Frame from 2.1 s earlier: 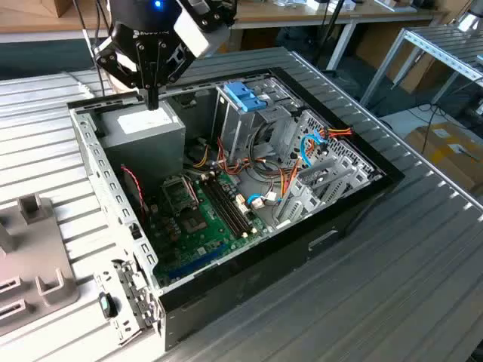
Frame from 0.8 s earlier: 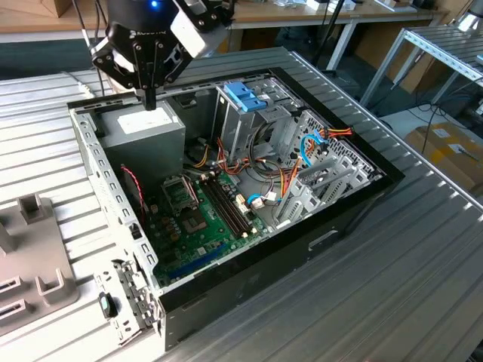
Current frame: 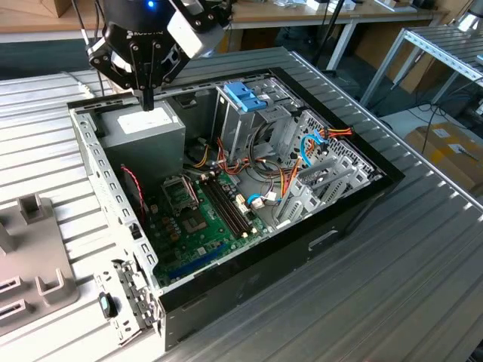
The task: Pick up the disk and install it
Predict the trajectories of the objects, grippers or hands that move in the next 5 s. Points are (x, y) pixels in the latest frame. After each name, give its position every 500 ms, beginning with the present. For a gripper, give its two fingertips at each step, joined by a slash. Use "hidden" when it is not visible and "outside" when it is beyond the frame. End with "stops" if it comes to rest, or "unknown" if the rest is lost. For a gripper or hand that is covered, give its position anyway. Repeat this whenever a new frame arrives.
gripper: (151, 109)/(150, 109) (151, 109)/(150, 109) (149, 110)/(148, 110) (146, 110)/(145, 110) (143, 111)/(142, 111) (139, 112)/(139, 112) (136, 112)/(136, 113) (133, 113)/(132, 113) (128, 114)/(128, 114) (123, 116)/(123, 116) (120, 116)/(120, 116)

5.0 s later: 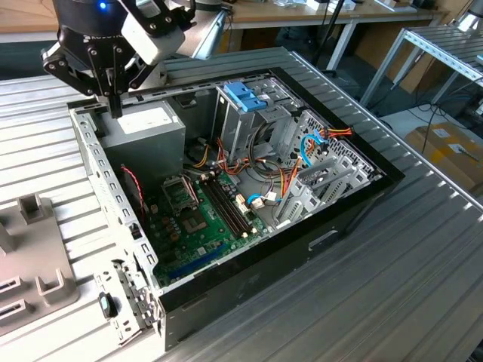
gripper: (120, 116)/(120, 116) (120, 117)/(119, 117) (119, 117)/(119, 117) (117, 117)/(116, 117) (113, 118)/(112, 118) (111, 119)/(110, 119) (108, 119)/(108, 119) (107, 119)/(106, 120) (104, 120)/(104, 120) (97, 122)/(96, 122) (90, 124)/(90, 124)

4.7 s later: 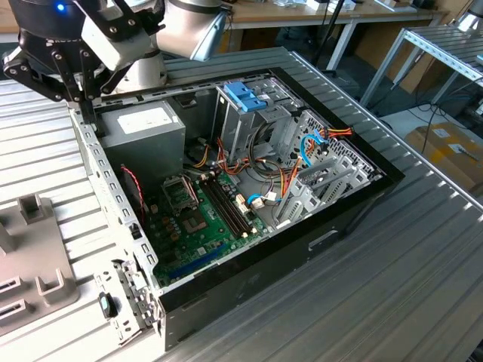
gripper: (95, 122)/(94, 122) (87, 124)/(86, 125) (83, 125)/(82, 125) (82, 126)/(81, 126) (81, 126)/(80, 126) (78, 126)/(78, 127) (74, 128)/(73, 128) (70, 129)/(69, 129) (68, 129)/(67, 129) (66, 130)/(66, 130) (63, 130)/(63, 131)

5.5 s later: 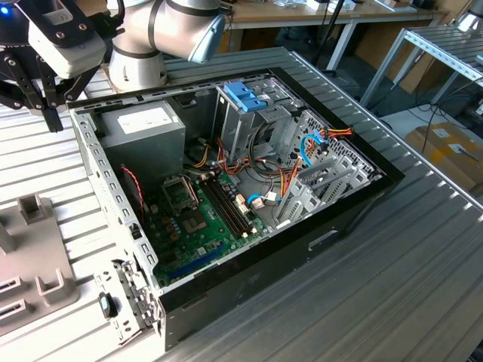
gripper: (62, 131)/(61, 131) (61, 131)/(61, 131) (60, 131)/(60, 131) (53, 133)/(52, 133) (50, 134)/(49, 134) (48, 135)/(47, 135) (45, 135)/(45, 135) (44, 136)/(43, 136) stops

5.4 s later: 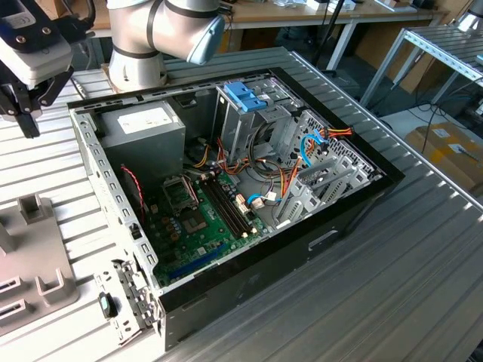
gripper: (39, 137)/(38, 137) (37, 137)/(36, 137) (33, 138)/(33, 138) (29, 139)/(29, 139) (27, 140)/(27, 140) (27, 140)/(26, 140) (24, 141)/(23, 141) (19, 142)/(18, 142) (12, 144)/(11, 144) (5, 146)/(4, 146) outside

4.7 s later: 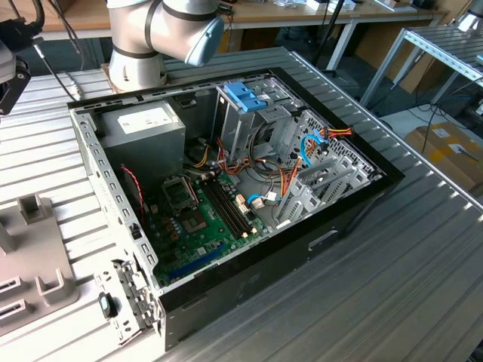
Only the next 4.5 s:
gripper: (2, 146)/(2, 146) outside outside outside outside outside outside outside outside outside

